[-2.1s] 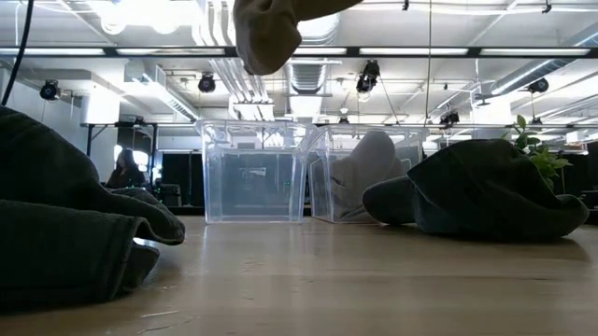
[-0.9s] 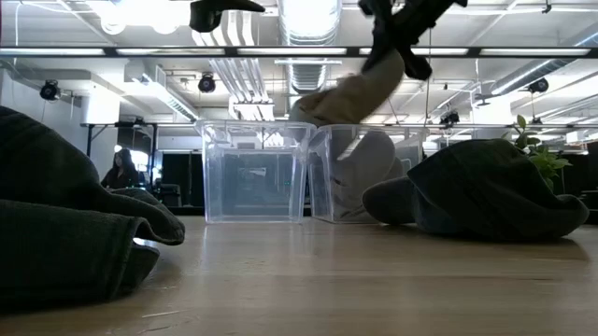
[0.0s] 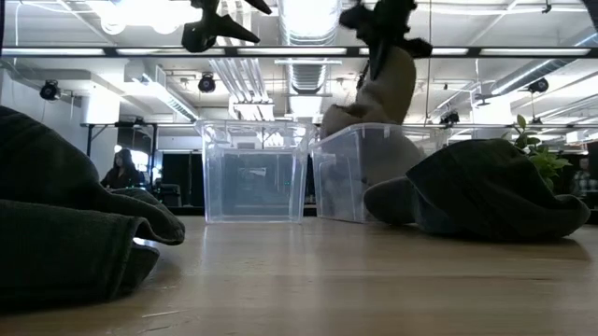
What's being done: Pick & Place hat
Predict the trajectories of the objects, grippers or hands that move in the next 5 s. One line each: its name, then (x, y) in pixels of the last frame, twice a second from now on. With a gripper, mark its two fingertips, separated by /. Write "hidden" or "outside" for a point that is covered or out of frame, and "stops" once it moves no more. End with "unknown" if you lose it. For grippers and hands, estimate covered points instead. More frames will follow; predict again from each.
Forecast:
brown cap: (372, 108) (346, 159) (339, 175) (335, 176) (332, 178) stops
dark blue-grey cap: (65, 211) (65, 211) (65, 211) (65, 211) (65, 211) (67, 211) (68, 211) (68, 215) (71, 225) (86, 235) (94, 232)
light beige cap: (385, 178) (378, 179) (366, 177) (368, 176) stops
clear plastic bin: (254, 171) (250, 171) (240, 170) stops
clear plastic bin: (377, 173) (370, 172) (357, 172) stops
robot's left gripper: (255, 37)/(266, 13) (253, 37)/(264, 13) (246, 35)/(256, 12) (236, 24)/outside (127, 51)/(117, 24) outside (37, 184)/(60, 151) (91, 140)/(100, 94) outside outside outside
robot's right gripper: (373, 82)/(373, 82) (344, 149)/(344, 149) (330, 155)/(331, 156) (333, 100)/(344, 107) (351, 39)/(360, 52) (306, 28)/(316, 55) (251, 50)/(264, 84) (124, 72)/(155, 120) outside/(17, 224) (27, 265)/(77, 291) (34, 264)/(76, 287)

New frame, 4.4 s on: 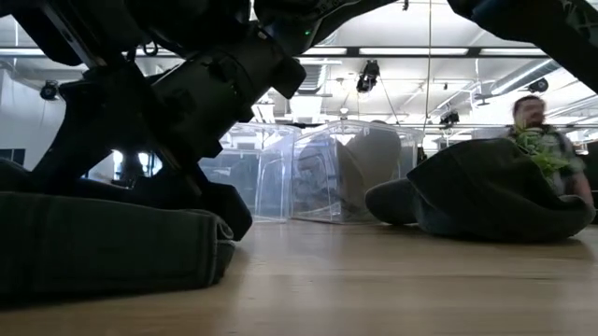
dark blue-grey cap: (84, 235) (93, 232) (101, 230) (103, 217) (170, 93) (220, 19) (234, 57) (232, 127) (236, 161) (245, 168) (231, 171)
clear plastic bin: (239, 170) (239, 170) (239, 170) (239, 170) (239, 170) (239, 170) (239, 170) (235, 170) (224, 170) (236, 169) (227, 166)
robot's left gripper: outside outside outside outside outside outside (199, 26)/(199, 26) (189, 82)/(189, 82) (230, 115)/(231, 115) (238, 118)/(238, 117) (209, 110)/(217, 103)
robot's right gripper: (23, 262)/(75, 290) (33, 264)/(76, 288) (32, 264)/(74, 288) (24, 231)/(66, 257) (161, 45)/(179, 74) outside (396, 5)/(406, 11) (426, 54)/(438, 57) (429, 58)/(441, 60) (454, 65)/(465, 73) (475, 113)/(487, 121)

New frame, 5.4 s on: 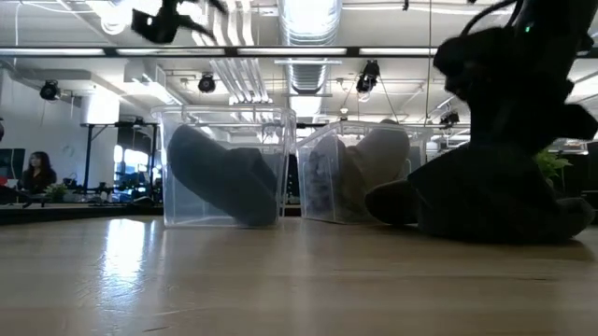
dark blue-grey cap: (225, 175) (225, 175) (225, 175) (225, 175) (225, 175) (225, 175) (225, 175) (225, 175) (225, 176) (225, 176) (240, 188)
dark green cap: (482, 194) (437, 200) (439, 205) (435, 205) (442, 203) (462, 183) (410, 140) (320, 60) (252, 39) (217, 73) (241, 119)
clear plastic bin: (224, 165) (224, 165) (224, 165) (224, 165) (224, 165) (224, 165) (224, 165) (224, 165) (224, 165) (224, 165) (243, 162)
robot's left gripper: (214, 38)/(225, 19) outside (158, 48)/outside (165, 96)/(100, 99) (201, 180)/(134, 210) (304, 164)/(300, 168) (280, 103)/(280, 102) outside outside (199, 14)/(199, 13) (225, 75)/(226, 74)
robot's right gripper: (473, 171)/(492, 180) (422, 225)/(433, 252) outside outside outside outside (455, 0)/(454, 30) outside outside outside/(411, 14) outside/(410, 12)

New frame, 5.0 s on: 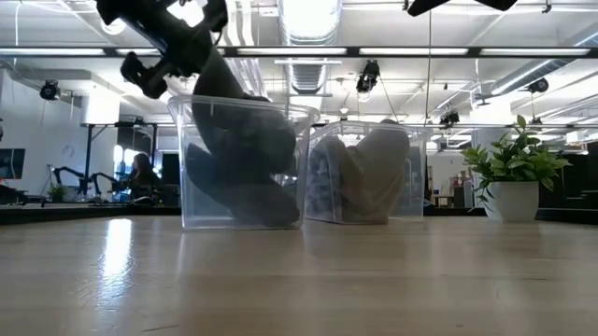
dark green cap: (241, 119) (239, 124) (235, 123) (234, 134) (231, 138) stops
robot's left gripper: (225, 75)/(226, 74) (232, 86)/(233, 85) (206, 84)/(217, 74) (206, 28)/(215, 6) outside outside outside outside outside outside outside
robot's right gripper: outside/(410, 12) (378, 17)/(388, 28) (281, 41)/(289, 54) (235, 94)/(244, 104) (225, 126)/(235, 132) (235, 6)/(241, 16) outside/(366, 7) (485, 15)/(487, 27) (517, 24)/(510, 39) (518, 28)/(508, 43) (486, 81)/(479, 95)

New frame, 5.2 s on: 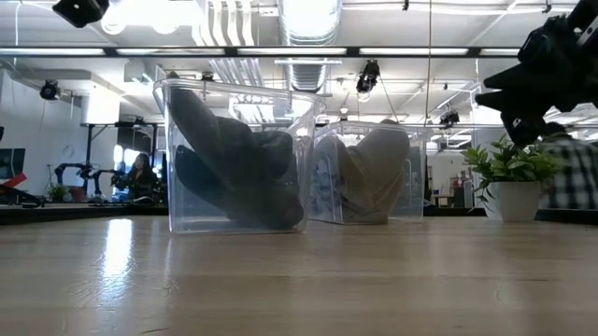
robot's left gripper: outside outside (146, 106)/(138, 86) (154, 99)/(147, 80) (152, 97)/(145, 77) (151, 94)/(138, 83) stops
robot's right gripper: (484, 86)/(477, 99) (461, 92)/(459, 103) (458, 89)/(457, 100) (454, 98)/(455, 107) (453, 101)/(454, 110) (453, 101)/(454, 110) (453, 101)/(454, 110) (455, 96)/(455, 105) (498, 57)/(484, 64) (492, 73)/(480, 81) (492, 74)/(480, 82)

